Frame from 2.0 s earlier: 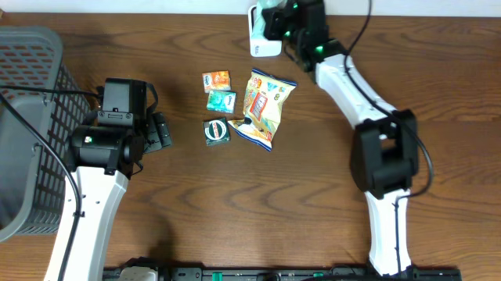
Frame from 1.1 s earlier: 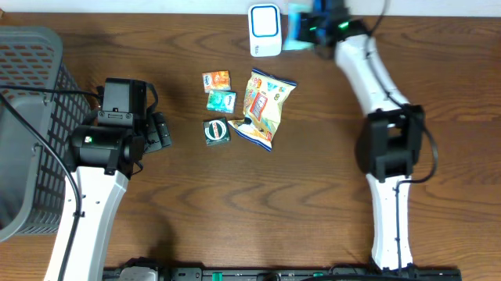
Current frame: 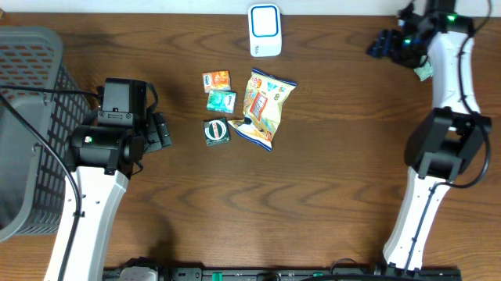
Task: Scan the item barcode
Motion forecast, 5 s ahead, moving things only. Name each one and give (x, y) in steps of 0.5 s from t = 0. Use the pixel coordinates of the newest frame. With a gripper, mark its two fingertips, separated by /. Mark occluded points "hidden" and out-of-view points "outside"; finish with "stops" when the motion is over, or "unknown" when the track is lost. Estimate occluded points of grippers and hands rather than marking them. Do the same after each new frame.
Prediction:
large yellow bag with blue edges: (264, 108) (264, 108) (261, 108) (255, 111) (273, 103) (303, 105) (315, 112) (315, 114) (315, 117) stops
robot's right gripper: (365, 50)/(388, 57) (296, 77)/(324, 80) (268, 95)/(297, 93) (263, 93)/(278, 93) (281, 91)/(281, 91) (315, 68)/(315, 68) (295, 92)/(302, 90) (309, 98)/(348, 94) (331, 105)/(359, 115) (311, 117)/(336, 126) (306, 133)/(321, 140)

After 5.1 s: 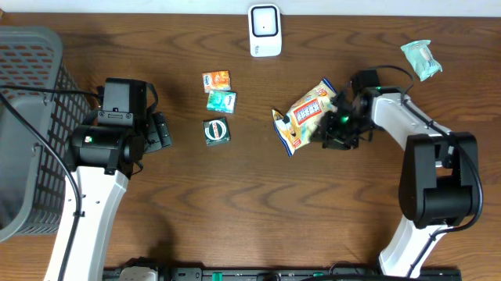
large yellow bag with blue edges: (311, 116) (310, 117) (314, 121) (333, 125) (326, 123) (330, 127) (328, 127) (327, 125) (330, 125) (325, 134) (315, 138)
robot's right gripper: (312, 139)/(322, 144) (312, 80)/(312, 80) (298, 116)/(298, 116) (333, 101)/(333, 101) (329, 136)/(329, 136) (338, 98)/(338, 98) (312, 131)/(312, 131) (323, 108)/(332, 108) (352, 83)/(380, 86) (333, 105)/(351, 108) (323, 125)/(336, 126)

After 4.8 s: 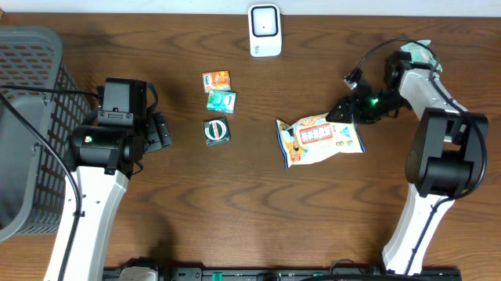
large yellow bag with blue edges: (319, 140) (308, 135) (306, 119) (346, 85) hidden (293, 130) (284, 141) (281, 144) (287, 135) (293, 126) (296, 120)
robot's right gripper: (328, 118)/(343, 119) (321, 134)/(321, 134) (326, 96)/(326, 96) (370, 63)/(370, 63) (329, 86)/(329, 86) (259, 118)/(272, 113) (271, 103)/(288, 99) (283, 128)/(286, 127) (296, 111)/(302, 109) (299, 119)/(306, 117) (309, 92)/(317, 90)

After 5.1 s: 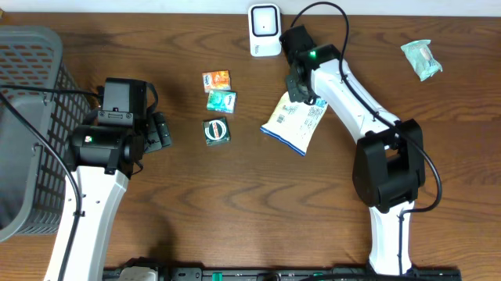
large yellow bag with blue edges: (296, 119) (294, 121) (294, 119) (294, 119) (294, 118) (295, 116) (301, 112) (306, 110) (308, 110) (306, 111) (296, 116)
robot's right gripper: (305, 92)/(313, 91) (291, 130)/(291, 130) (325, 128)/(325, 128) (301, 78)/(304, 78) (291, 90)/(293, 90) (279, 77)/(287, 76) (265, 116)/(268, 115) (274, 109)/(296, 103) (308, 77)/(341, 75) (313, 93)/(332, 98) (299, 111)/(303, 113)

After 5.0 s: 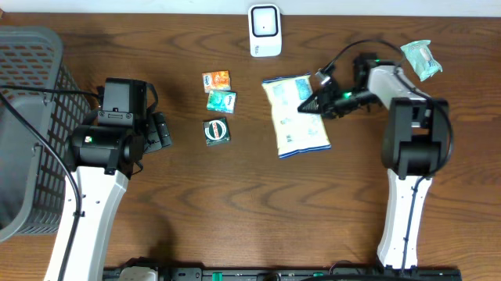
large yellow bag with blue edges: (296, 116) (282, 112) (294, 93) (303, 122) (312, 137) (320, 129) (327, 122) (344, 119) (309, 112) (292, 125) (290, 129)
robot's right gripper: (299, 111)/(303, 113) (289, 104)/(289, 104) (292, 43)/(292, 43) (296, 73)/(307, 70) (282, 130)/(307, 112) (282, 161)/(306, 136) (287, 131)/(315, 114) (327, 117)/(327, 117) (287, 100)/(287, 100) (311, 92)/(317, 92) (279, 124)/(301, 108)

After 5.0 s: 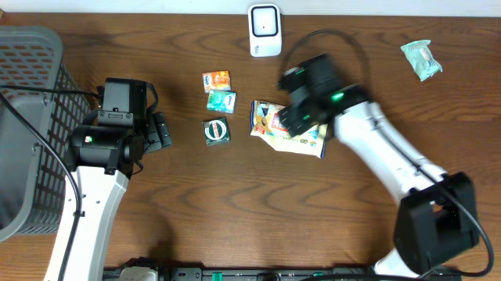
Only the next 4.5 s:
large yellow bag with blue edges: (290, 129) (290, 129) (294, 112) (301, 103) (268, 106) (249, 134) (249, 134) (249, 134) (251, 130) (264, 109)
robot's right gripper: (279, 124)/(301, 108) (279, 151)/(302, 124) (288, 134)/(314, 111) (309, 121)/(316, 116) (281, 118)/(281, 118) (275, 115)/(275, 115) (238, 126)/(264, 123) (221, 142)/(254, 126) (247, 139)/(253, 136) (261, 117)/(261, 117)

